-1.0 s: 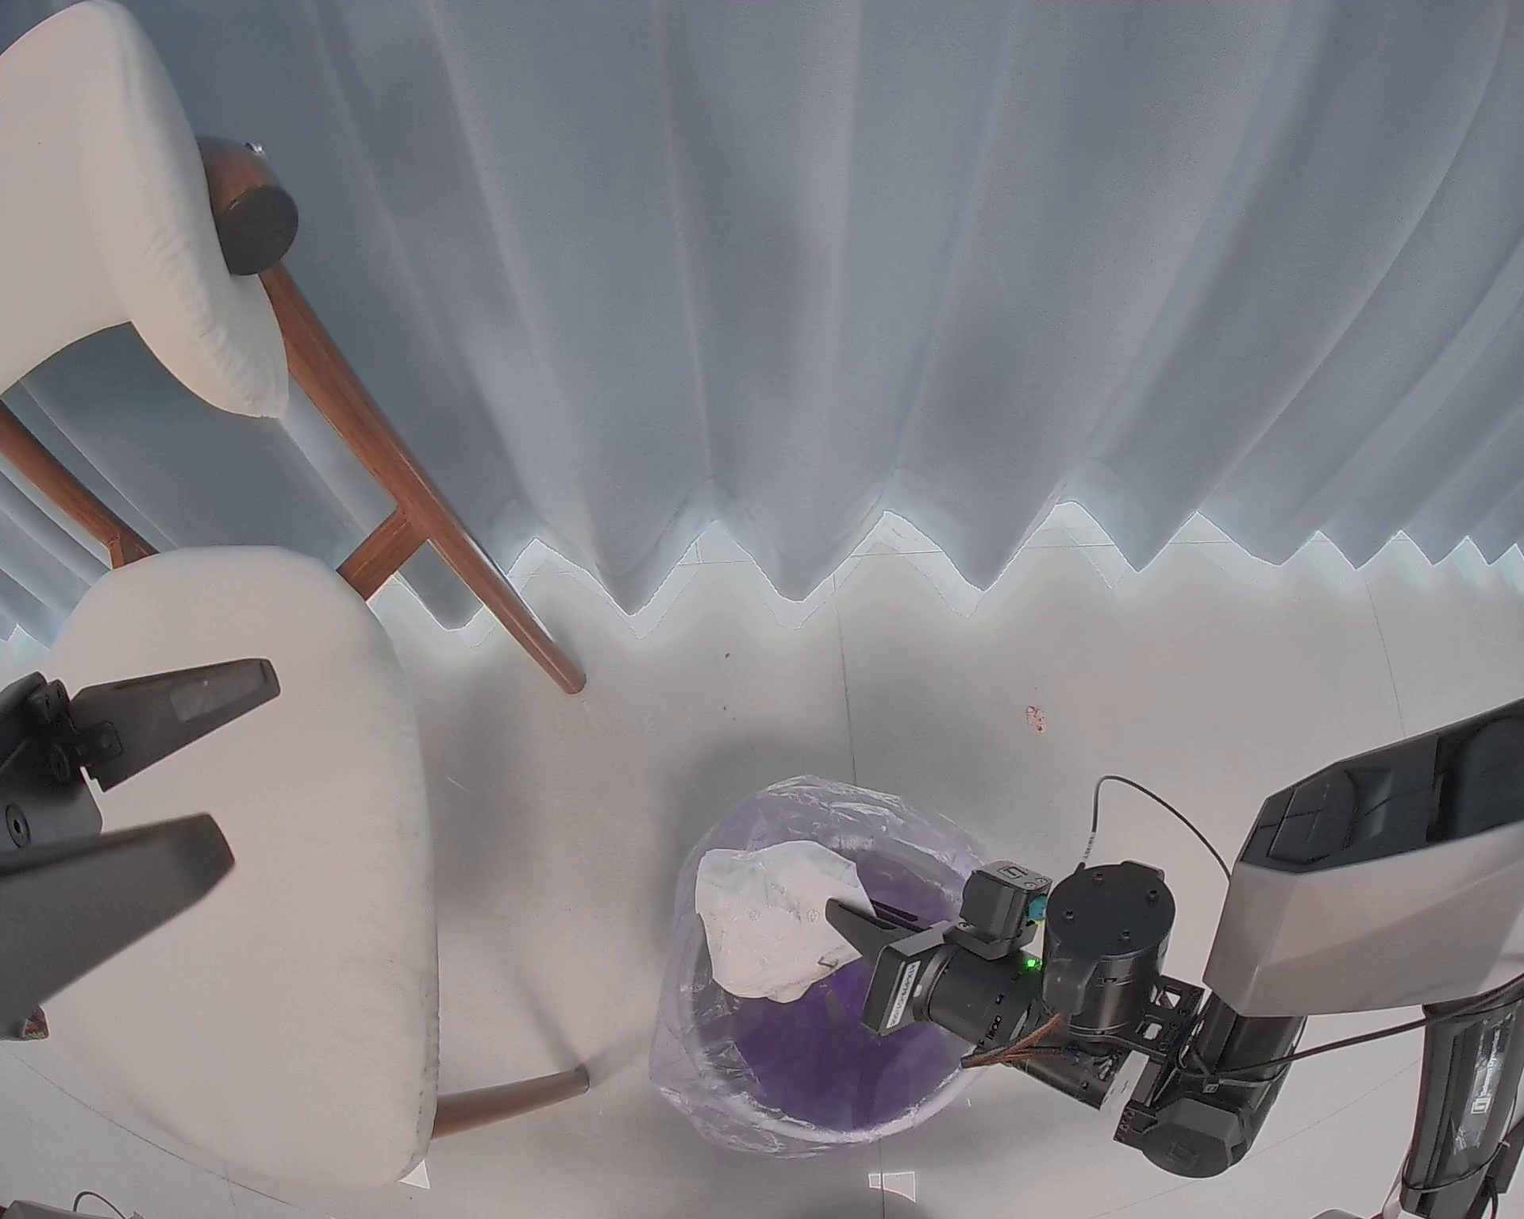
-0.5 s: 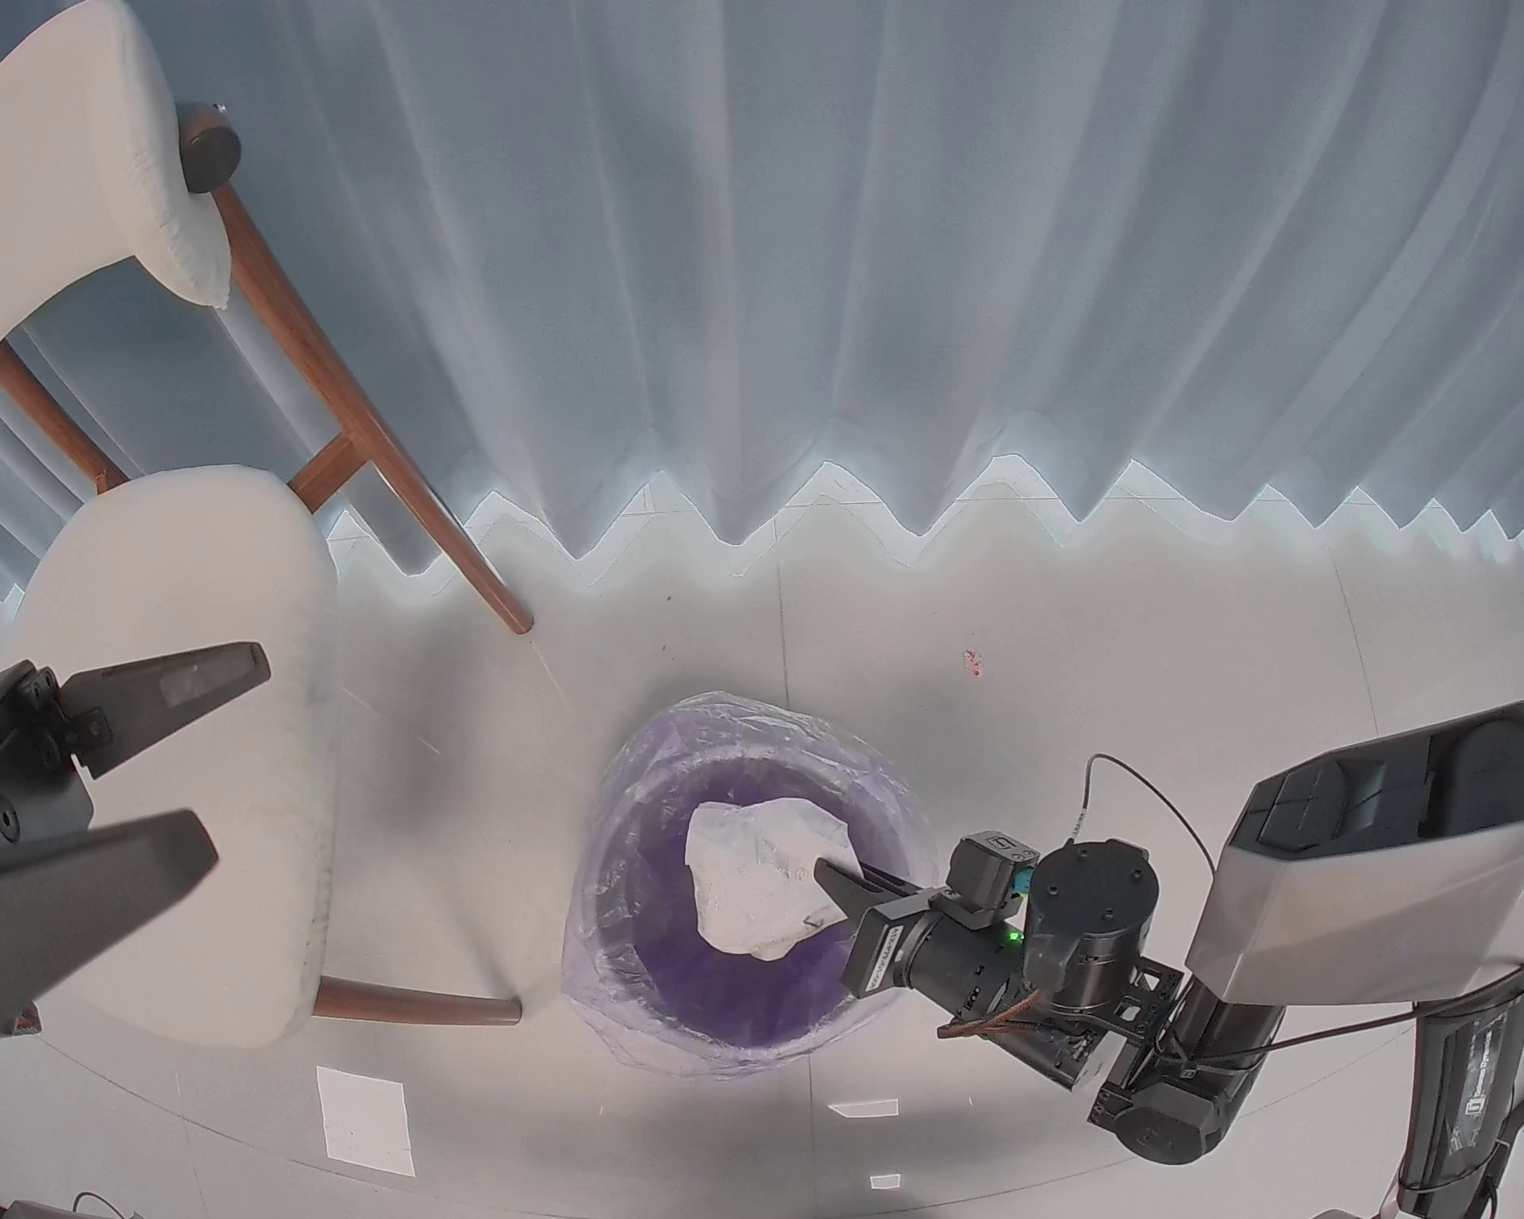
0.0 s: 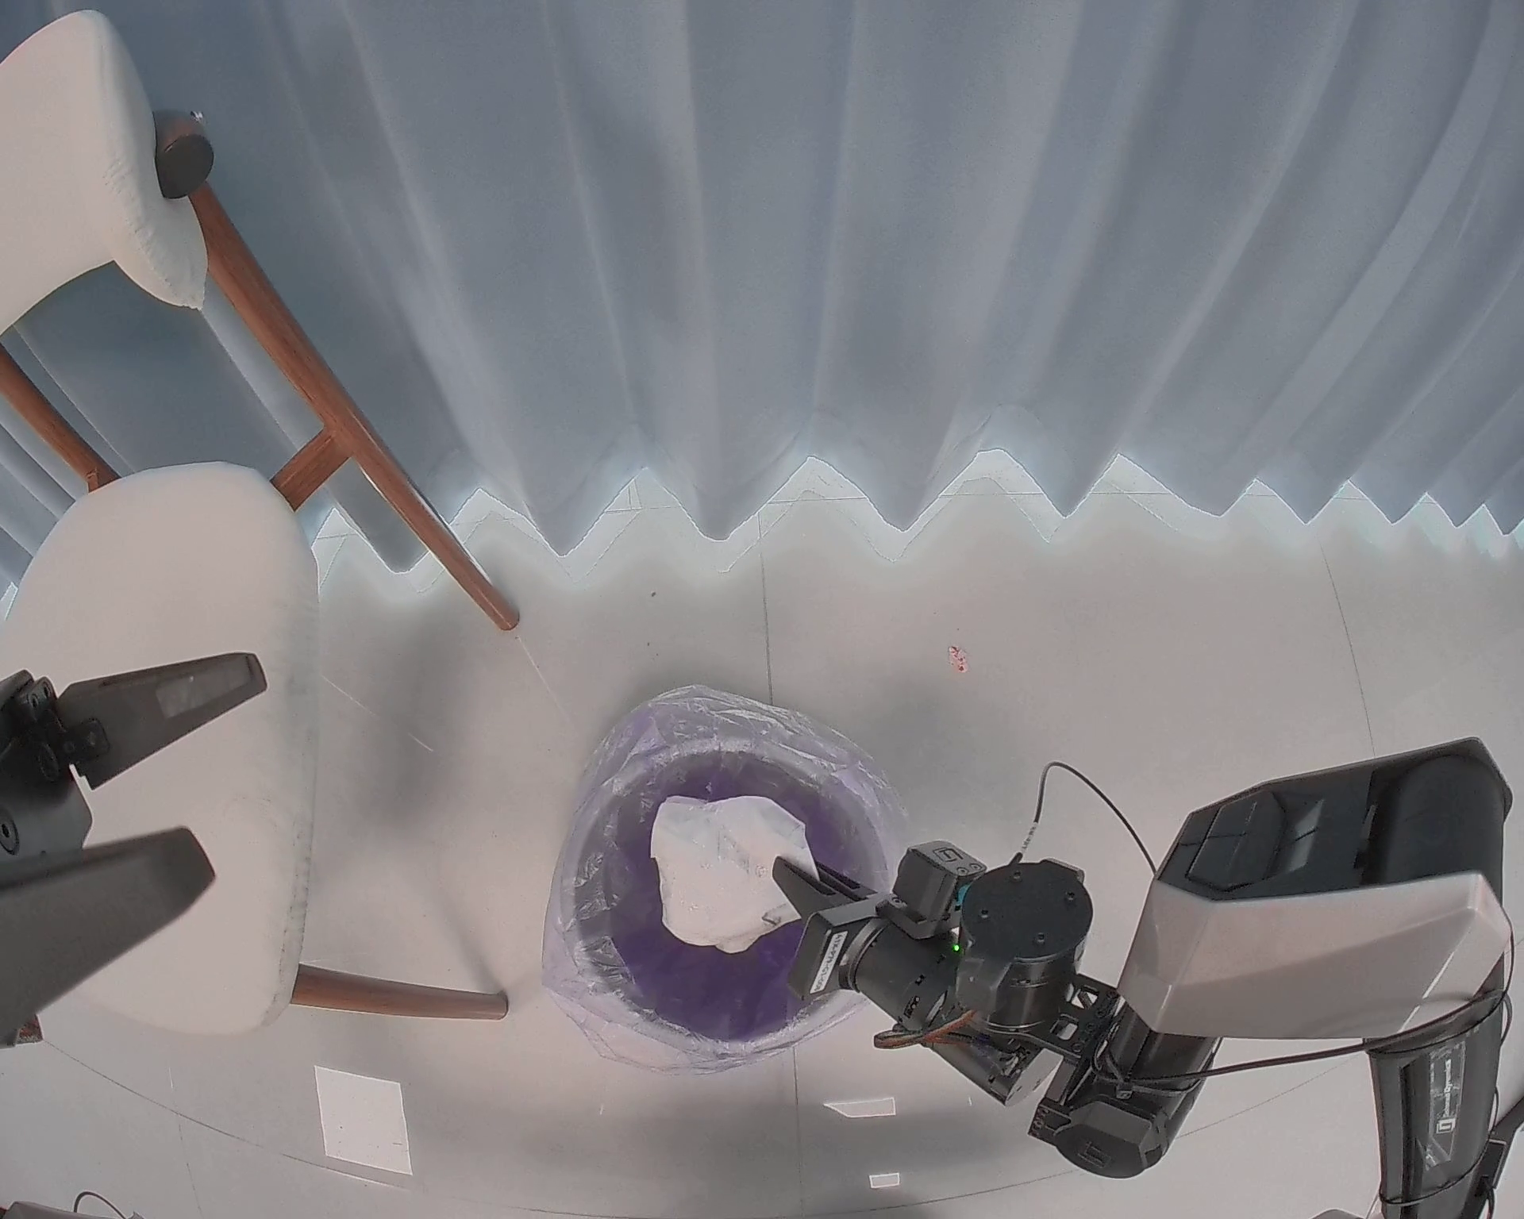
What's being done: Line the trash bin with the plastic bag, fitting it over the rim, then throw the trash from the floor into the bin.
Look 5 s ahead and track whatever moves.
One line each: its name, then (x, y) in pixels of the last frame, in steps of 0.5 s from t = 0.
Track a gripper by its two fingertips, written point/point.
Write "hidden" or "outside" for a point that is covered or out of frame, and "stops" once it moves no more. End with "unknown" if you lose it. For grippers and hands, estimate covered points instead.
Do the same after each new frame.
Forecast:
crumpled white paper: (729, 869) (738, 907) (745, 919) stops
robot's left gripper: (252, 668)/(188, 850) (256, 679)/(198, 862) (253, 680)/(194, 869) (255, 687)/(214, 879) (214, 609)/(214, 715) (47, 645)/(77, 697) (25, 927)/(93, 1015) (96, 1025)/(205, 1108) (96, 1037)/(209, 1107) stops
robot's right gripper: (780, 872)/(789, 870) (742, 904)/(812, 890) (720, 907)/(833, 885) (718, 853)/(834, 838) (826, 704)/(957, 696) (1291, 717)/(1377, 694) (1453, 834)/outside (1404, 1030)/(1480, 970) (1425, 1017)/(1515, 950) (1399, 1052)/(1489, 962) (1447, 1010)/outside

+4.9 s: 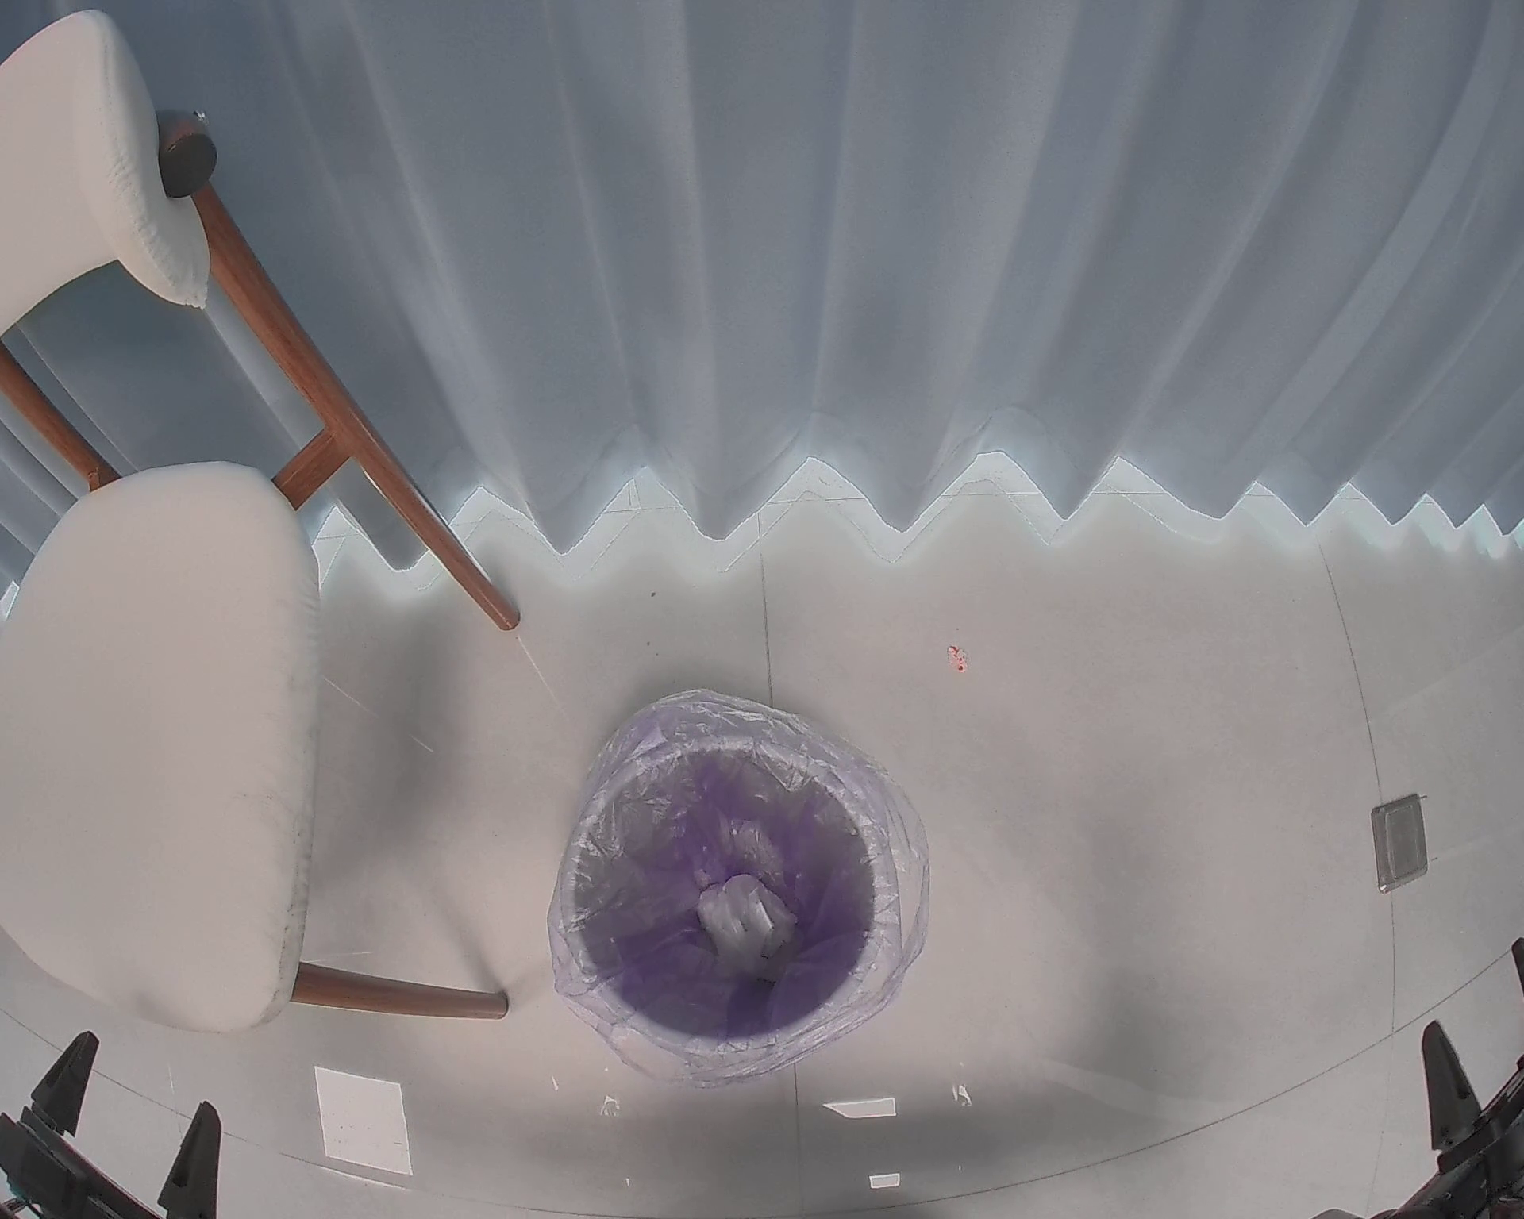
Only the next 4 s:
crumpled white paper: (745, 919) (745, 919) (744, 909) (740, 879) (780, 863) (850, 864) (855, 822) (860, 779) (864, 745)

